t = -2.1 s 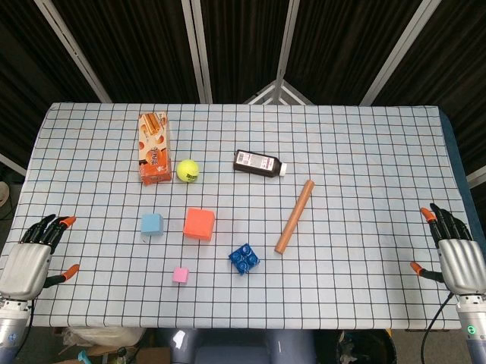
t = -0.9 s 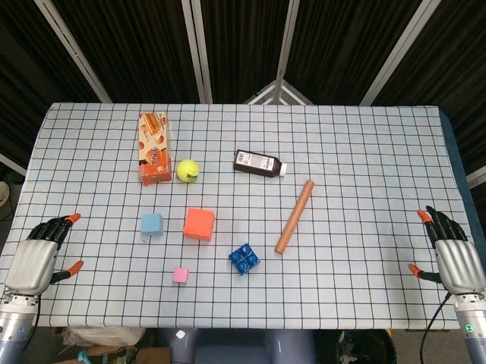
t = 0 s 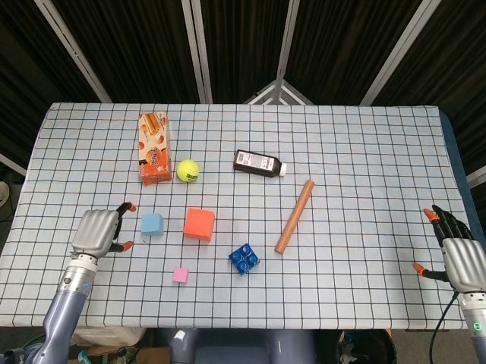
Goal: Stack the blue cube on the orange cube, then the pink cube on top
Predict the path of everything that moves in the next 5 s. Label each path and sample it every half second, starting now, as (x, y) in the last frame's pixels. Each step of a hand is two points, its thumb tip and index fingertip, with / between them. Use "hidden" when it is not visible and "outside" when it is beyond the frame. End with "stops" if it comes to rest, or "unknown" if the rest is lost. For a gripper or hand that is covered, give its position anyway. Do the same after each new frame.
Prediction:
light blue cube: (152, 224) (152, 224) (152, 224) (152, 224) (152, 224) (153, 223) (156, 219) (170, 214) (193, 215) (197, 217) (195, 219)
left robot hand: (133, 243)/(135, 209) (144, 239)/(147, 206) (146, 238)/(149, 207) (149, 237)/(152, 210) (150, 234)/(151, 212) (150, 232)/(151, 212) (152, 229)/(154, 208) (165, 224)/(168, 202) (187, 223)/(192, 202) (191, 225)/(197, 204) (189, 228)/(195, 206)

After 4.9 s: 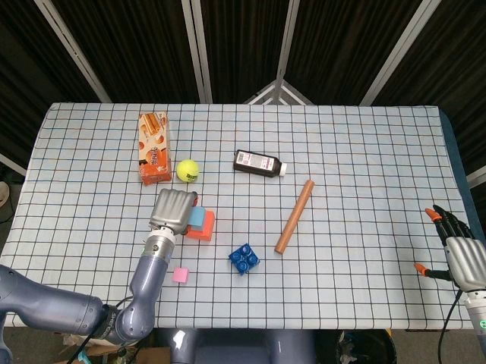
left robot hand: (189, 227)/(195, 206) (191, 228)/(197, 206) (190, 228)/(196, 206) (190, 231)/(198, 202) (190, 234)/(200, 198) (169, 231)/(178, 196) (145, 266)/(156, 231) (155, 282)/(167, 250) (163, 289)/(175, 260) (169, 290)/(181, 263) (171, 289)/(181, 265)

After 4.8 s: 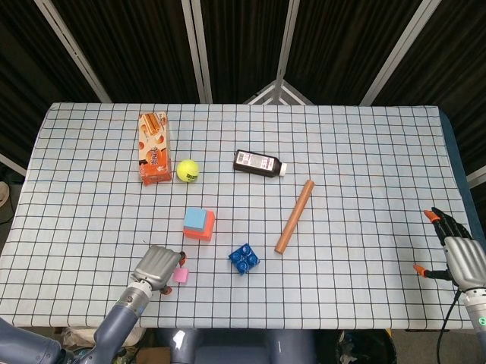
pink cube: (181, 275) (181, 275) (181, 275) (181, 275) (181, 275) (180, 272) (180, 256) (184, 231) (188, 216) (186, 214) (184, 212)
left robot hand: (171, 290)/(181, 265) (172, 288)/(181, 265) (176, 288)/(185, 266) (177, 285)/(184, 267) (177, 283)/(183, 267) (176, 279)/(182, 264) (174, 264)/(180, 248) (179, 239)/(184, 222) (184, 224)/(188, 207) (182, 221)/(187, 205) (181, 219)/(185, 203)

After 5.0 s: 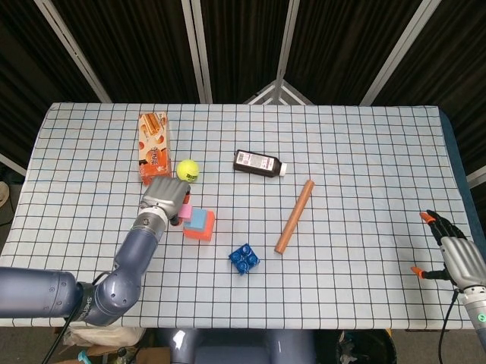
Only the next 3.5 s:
left robot hand: (181, 219)/(185, 203) (187, 220)/(192, 204) (188, 222)/(193, 206) (187, 221)/(192, 205) (187, 226)/(195, 201) (184, 229)/(193, 192) (142, 242)/(153, 196) (102, 255)/(113, 202)

